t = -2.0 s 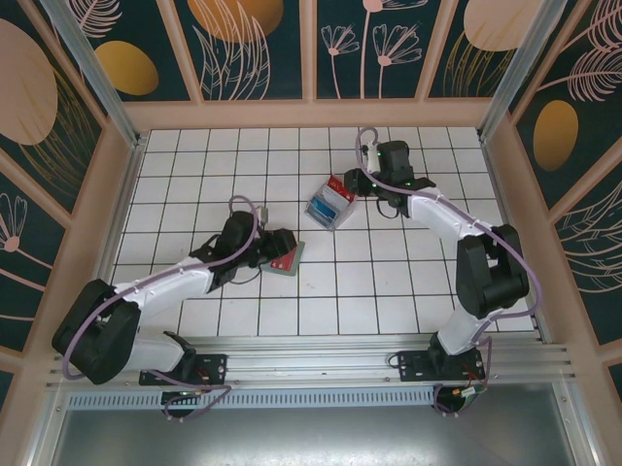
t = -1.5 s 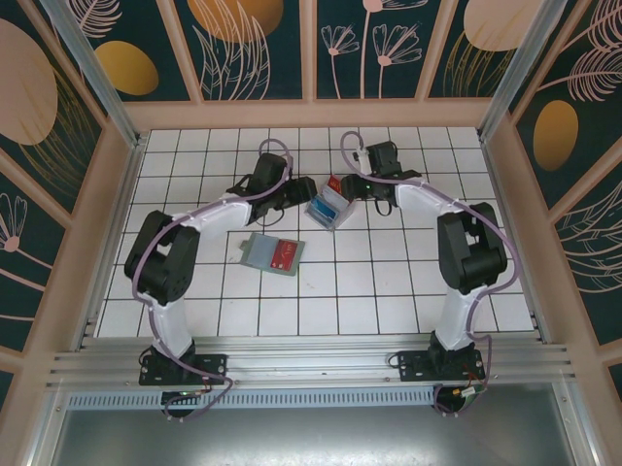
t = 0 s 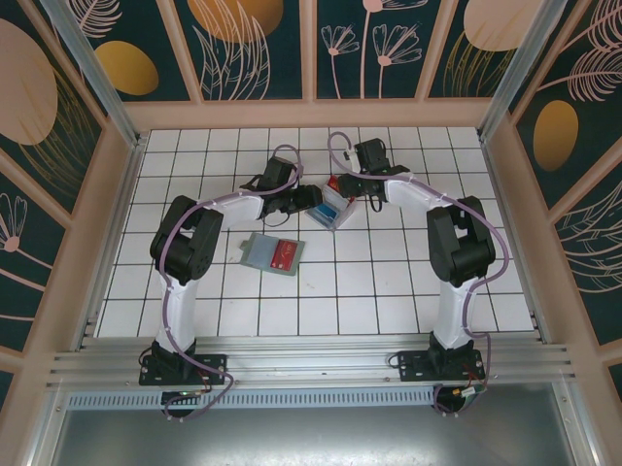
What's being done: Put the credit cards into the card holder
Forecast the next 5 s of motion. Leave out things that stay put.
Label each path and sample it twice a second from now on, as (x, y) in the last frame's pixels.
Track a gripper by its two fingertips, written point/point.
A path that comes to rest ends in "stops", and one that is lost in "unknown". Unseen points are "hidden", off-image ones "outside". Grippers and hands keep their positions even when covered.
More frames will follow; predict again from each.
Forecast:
robot's right gripper: (344, 186)/(360, 181) (340, 189)/(354, 183) (343, 185)/(349, 182) (345, 183)/(353, 180) (340, 187)/(353, 180) (344, 185)/(356, 180) (347, 181)/(351, 179) stops

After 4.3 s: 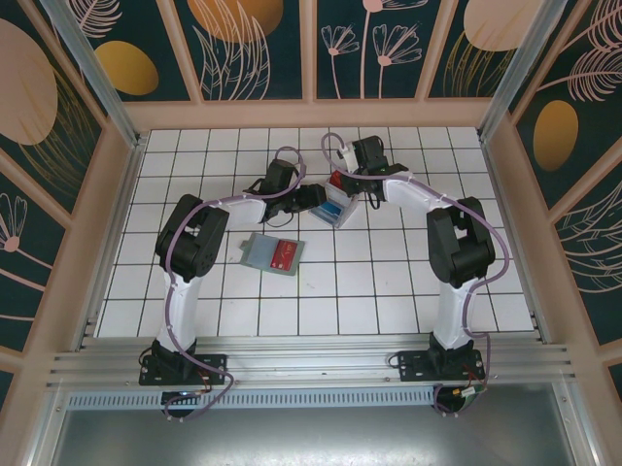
red credit card: (343, 183) (343, 183) (344, 179) (345, 176) stops
robot's right gripper: (346, 180)/(350, 178) (346, 179)/(347, 178) (347, 177)/(351, 176) (348, 175)/(349, 175) (354, 171)/(355, 171) (355, 175)/(355, 175) stops

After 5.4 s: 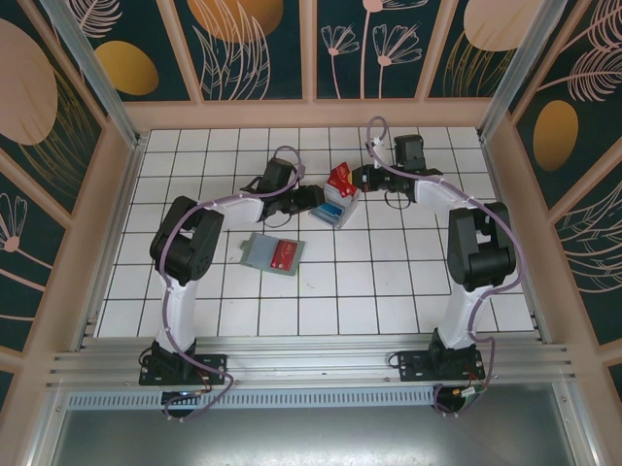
red credit card: (344, 179) (345, 177) (345, 175) (343, 173) (342, 172) (340, 169) (338, 168) (336, 166) (336, 164) (337, 176) (338, 184)
red credit card: hidden hidden hidden hidden (340, 172) (337, 170) (335, 169) (334, 168) (334, 166) (335, 177) (335, 214)
robot's left gripper: (310, 203)/(323, 198) (315, 173)/(321, 170) (323, 169)/(325, 168) (324, 171)/(325, 170) (325, 169)/(325, 169) (324, 167)/(324, 167) (323, 166)/(322, 166) (321, 165)/(321, 165) (321, 163)/(321, 163) (322, 171)/(323, 171) (323, 186)/(323, 185)

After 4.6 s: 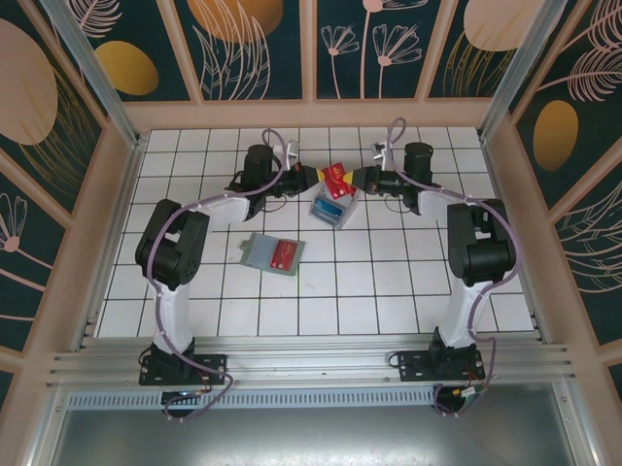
red credit card: (337, 180) (338, 186) (339, 191) (336, 198) (313, 223) (287, 249) (283, 250) (278, 249) (274, 251) (272, 255) (274, 260)
red credit card: (335, 181) (335, 223) (334, 258) (333, 263) (333, 263) (333, 263) (333, 263) (333, 263) hidden hidden (333, 263)
robot's left gripper: (322, 176)/(322, 176) (323, 186)/(324, 185) (325, 189)/(325, 188) (319, 189)/(322, 187) (286, 195)/(296, 191) (247, 242)/(257, 240) (249, 247)/(253, 246) (255, 247)/(256, 247) (257, 249)/(258, 249) (260, 252)/(261, 251) (259, 257)/(260, 256)
robot's right gripper: (345, 178)/(345, 178) (343, 184)/(345, 185) (344, 186)/(345, 186) (344, 190)/(345, 190) (323, 213)/(324, 213) (293, 249)/(293, 249) (288, 244)/(289, 244) (284, 245)/(285, 245) (277, 249)/(278, 250) (276, 246)/(284, 249) (298, 244)/(307, 246)

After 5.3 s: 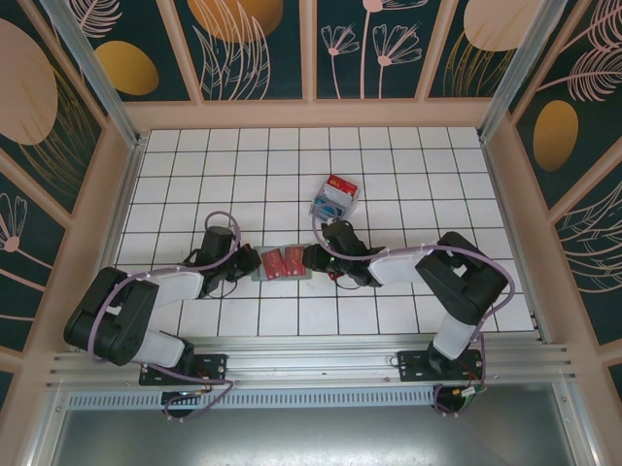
green card holder wallet: (282, 262) (281, 263) (278, 264) (276, 264) (275, 264) (276, 265) (278, 260) (276, 257) (276, 255) stops
robot's left gripper: (259, 260)/(259, 259) (249, 273)/(259, 267) (241, 265)/(246, 262) (238, 267)/(246, 262) (227, 269)/(245, 260) (235, 272)/(246, 267) (244, 259)/(246, 259) (246, 251)/(247, 251) (248, 251)/(250, 250) stops
robot's right gripper: (305, 257)/(312, 258) (305, 233)/(313, 233) (271, 268)/(289, 253) (267, 272)/(285, 256) (267, 269)/(286, 254) (267, 267)/(286, 253) (266, 268)/(285, 254) (265, 267)/(284, 255) (263, 257)/(283, 249) (262, 261)/(283, 254) (259, 260)/(280, 253)

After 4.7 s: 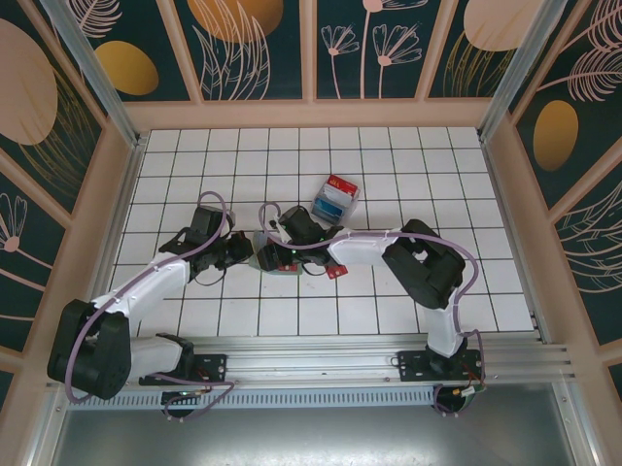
green card holder wallet: (275, 253) (269, 253) (270, 252) (266, 253) (263, 253) stops
robot's right gripper: (262, 260)/(283, 253) (257, 260)/(275, 255) (263, 254)/(276, 254) (257, 252)/(270, 255) (256, 250)/(266, 253) (256, 248)/(267, 252) (264, 254)/(276, 255) (269, 254)/(276, 256) (275, 254)/(281, 256) (276, 254)/(283, 256) (276, 247)/(284, 248)

